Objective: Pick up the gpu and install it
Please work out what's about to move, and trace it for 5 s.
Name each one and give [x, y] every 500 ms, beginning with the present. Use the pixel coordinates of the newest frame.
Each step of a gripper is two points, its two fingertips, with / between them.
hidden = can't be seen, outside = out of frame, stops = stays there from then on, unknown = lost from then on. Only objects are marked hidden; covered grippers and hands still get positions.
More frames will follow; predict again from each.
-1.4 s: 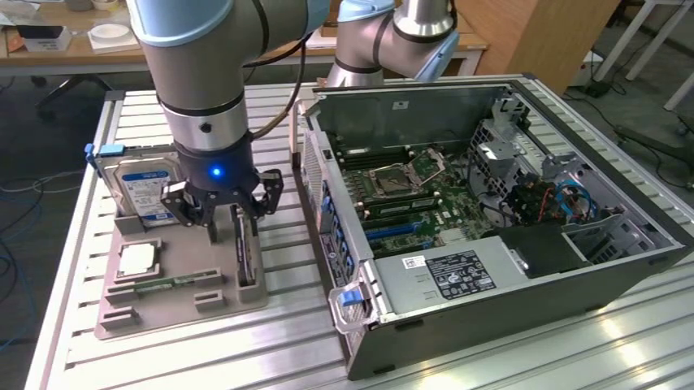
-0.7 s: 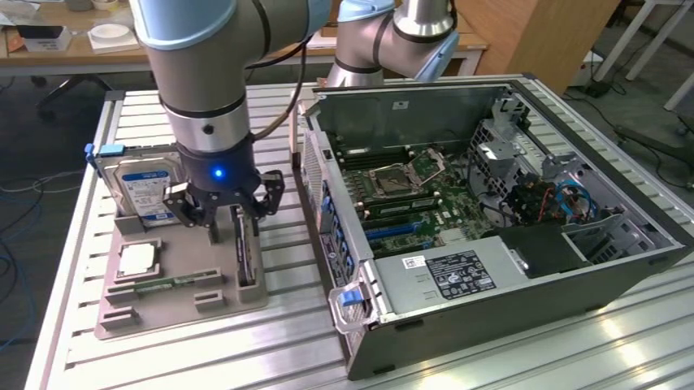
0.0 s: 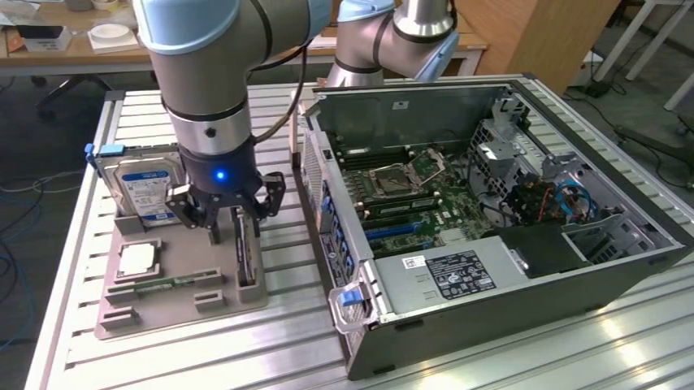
gripper: [256, 236]/[221, 241] [257, 238]/[221, 244] [257, 241]/[222, 247] [257, 241]/[222, 247] [257, 241]/[223, 247] [252, 243]/[229, 247] [250, 243]/[231, 246] stops

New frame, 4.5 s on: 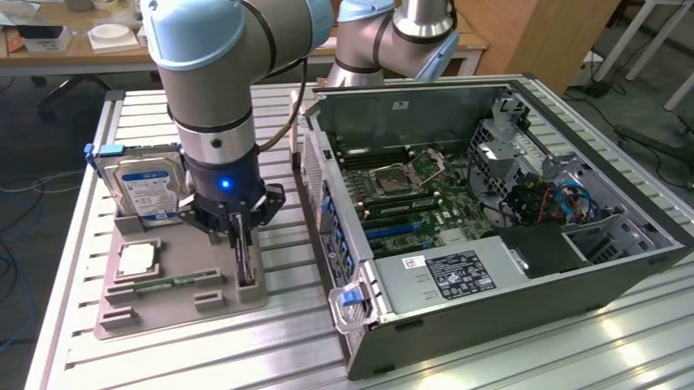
graphics card: [242, 231] [242, 231] [242, 230] [241, 228] [241, 225] [239, 218] [238, 213] [237, 209] [237, 204] [236, 201] [234, 196]
gripper: [249, 244]/[236, 246] [248, 244]/[236, 246] [248, 244]/[236, 246] [248, 244]/[236, 246] [247, 238]/[235, 240] [246, 230]/[233, 232] [245, 224]/[232, 227] [244, 220]/[231, 222] [244, 215]/[230, 217] [243, 212]/[230, 214] [242, 208]/[229, 210]

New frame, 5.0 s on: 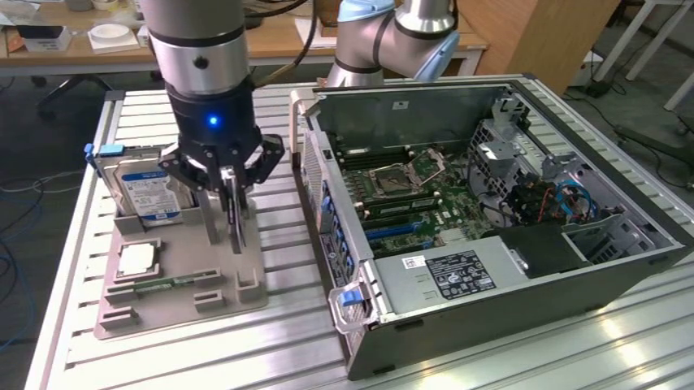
graphics card: [234, 196] [232, 185] [230, 172] [228, 161] [226, 151] [224, 141] [222, 130] [220, 124] [220, 119] [221, 116] [230, 115]
gripper: [242, 208]/[229, 210] [241, 197]/[227, 199] [239, 185]/[224, 186] [237, 173]/[222, 174] [236, 164]/[220, 165] [234, 154]/[218, 156] [232, 143]/[216, 145] [231, 136]/[214, 138] [230, 130]/[213, 131] [230, 130]/[213, 131] [239, 129]/[223, 130]

